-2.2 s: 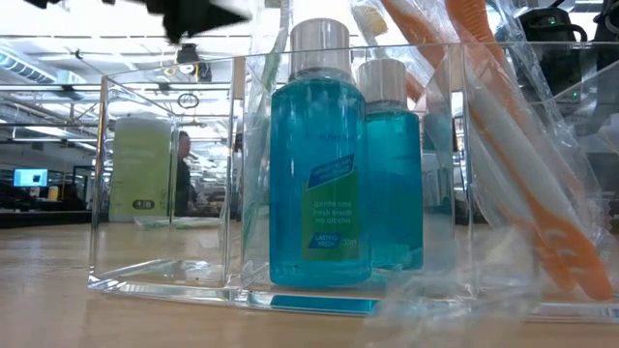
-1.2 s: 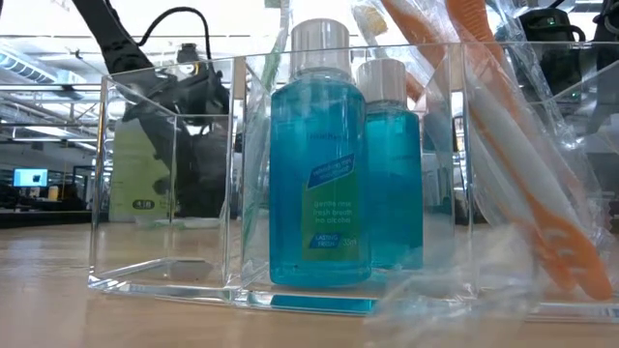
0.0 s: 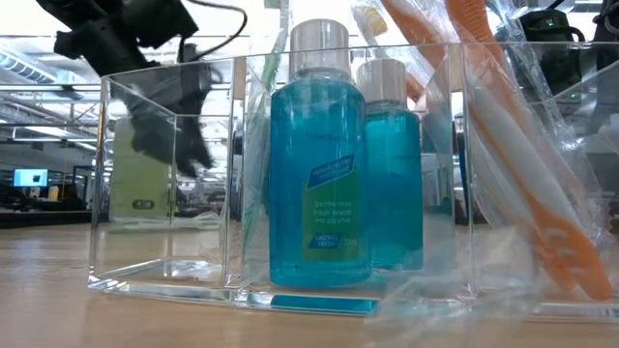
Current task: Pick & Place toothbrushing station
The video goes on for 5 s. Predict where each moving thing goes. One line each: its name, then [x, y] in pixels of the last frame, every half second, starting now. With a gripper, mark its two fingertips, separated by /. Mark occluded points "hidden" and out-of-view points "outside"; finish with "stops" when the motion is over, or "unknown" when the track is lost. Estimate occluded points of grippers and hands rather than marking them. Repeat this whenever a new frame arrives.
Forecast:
wrapped green toothbrush: [198, 224] [198, 224] [198, 224] [198, 223] [202, 177] [195, 88] [164, 37] [192, 58] [130, 2] [227, 46] [213, 82]
robot's left gripper: [203, 178]/[217, 169] [214, 221]/[231, 220] [210, 234]/[225, 236] [211, 238]/[213, 238] [225, 208]/[225, 208] [238, 37]/[238, 37] outside outside outside outside outside

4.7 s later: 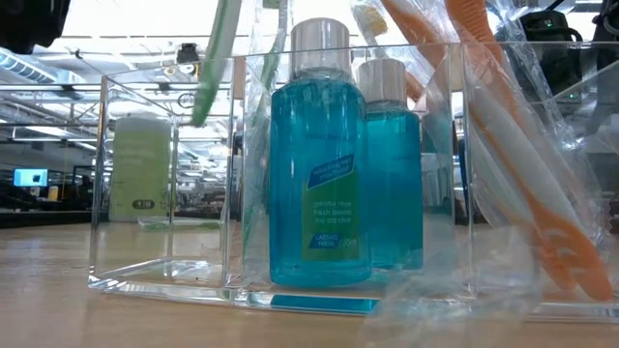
wrapped green toothbrush: [217, 60] [210, 97] [224, 95] [236, 95] [232, 106] [227, 123] [225, 135] stops
wrapped green toothbrush: [263, 121] [263, 121] [263, 121] [260, 123] [257, 127] [255, 134] [253, 140] stops
robot's left gripper: outside outside outside outside outside outside outside [226, 98]/[244, 94] [236, 187]/[252, 189] [229, 226]/[247, 230] [235, 222]/[252, 223]

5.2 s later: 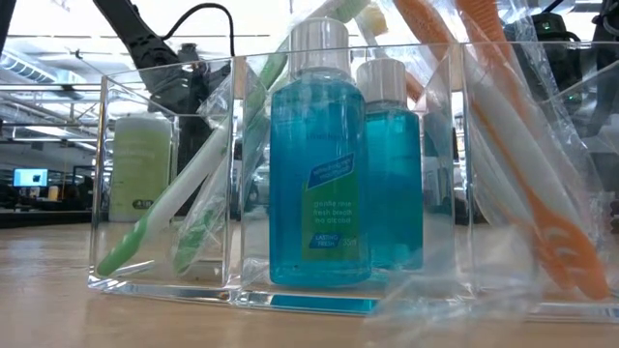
wrapped green toothbrush: [193, 223] [196, 223] [199, 223] [201, 222] [204, 209] [217, 105] [243, 45] [268, 86] [261, 106] [253, 127] [251, 135]
robot's left gripper: [231, 211]/[248, 214] [227, 210]/[244, 214] [223, 227]/[240, 232] [237, 230]/[243, 231] [239, 221]/[240, 221] [270, 113]/[270, 113] outside outside outside outside [242, 105]/[236, 92]

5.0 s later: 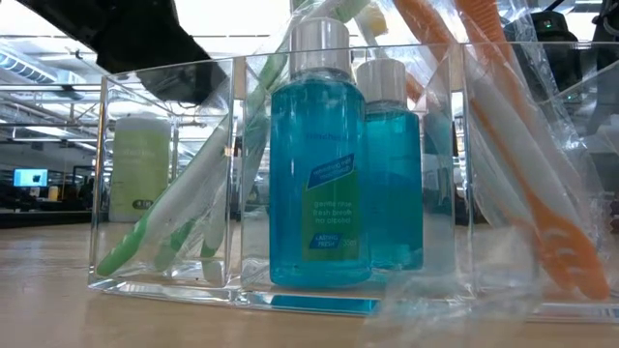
wrapped green toothbrush: [225, 135] [225, 135] [225, 135] [225, 135] [225, 135] [224, 136] [217, 137] [211, 137] [204, 139] [190, 141] [190, 141]
wrapped green toothbrush: [246, 140] [246, 140] [246, 140] [246, 140] [246, 140] [245, 140] [242, 135] [245, 117] [231, 88] [209, 44] [205, 37]
wrapped green toothbrush: [251, 135] [251, 135] [251, 135] [251, 135] [251, 135] [250, 135] [244, 135] [236, 125] [221, 90] [190, 41] [156, 41]
clear acrylic organizer: [358, 179] [358, 179] [358, 179] [358, 179] [358, 179] [357, 179] [352, 179] [349, 179] [343, 179] [331, 179] [331, 179]
robot's left gripper: [243, 103]/[238, 90] [216, 133]/[206, 112] [242, 50]/[217, 3] [284, 45]/outside [305, 60]/[276, 6] [318, 55]/[293, 9] [296, 22]/[293, 18] outside outside outside outside

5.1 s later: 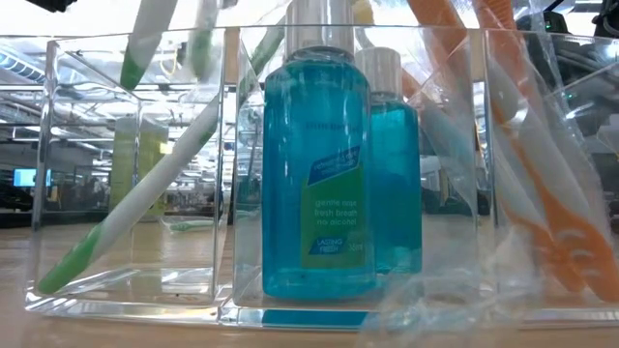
wrapped green toothbrush: [190, 141] [190, 141] [190, 141] [197, 140] [207, 138] [217, 136] stops
wrapped green toothbrush: [204, 35] [141, 24] [125, 29] [149, 46] [180, 66] [211, 85] [193, 128] stops
wrapped green toothbrush: [147, 42] [144, 41] [152, 51] [171, 75] [192, 100] [213, 125] [217, 130] stops
clear acrylic organizer: [331, 179] [331, 179] [331, 179] [335, 179] [340, 179] [345, 179] stops
robot's left gripper: outside outside outside outside outside outside [265, 60]/[216, 10] [263, 71]/[222, 28] [247, 71]/[229, 47] [231, 98]/[225, 88] [209, 157]/[216, 148]
robot's right gripper: [398, 156]/[401, 160] [398, 156]/[401, 159] [398, 156]/[401, 160] [398, 156]/[401, 160] [398, 156]/[401, 160] [398, 158]/[402, 161] [398, 158]/[402, 161] [398, 158]/[402, 162] [399, 160]/[403, 163] [398, 157]/[399, 162] [433, 129]/[429, 137]

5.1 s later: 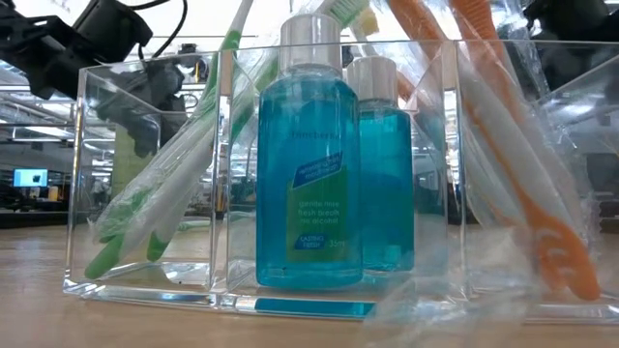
wrapped green toothbrush: [211, 224] [211, 224] [211, 224] [211, 224] [211, 224] [212, 210] [220, 140] [227, 70] [99, 23] [116, 4] [188, 55]
robot's left gripper: [210, 157]/[217, 147] [208, 169]/[218, 161] [215, 180]/[227, 172] [232, 206]/[245, 199] [249, 227]/[265, 229] [237, 240]/[246, 242] [251, 219]/[252, 219] [278, 40]/[278, 38] outside outside outside
robot's right gripper: [445, 122]/[440, 131] [493, 69]/[480, 80] [516, 75]/[500, 87] [520, 75]/[502, 88] [519, 68]/[502, 82] stops

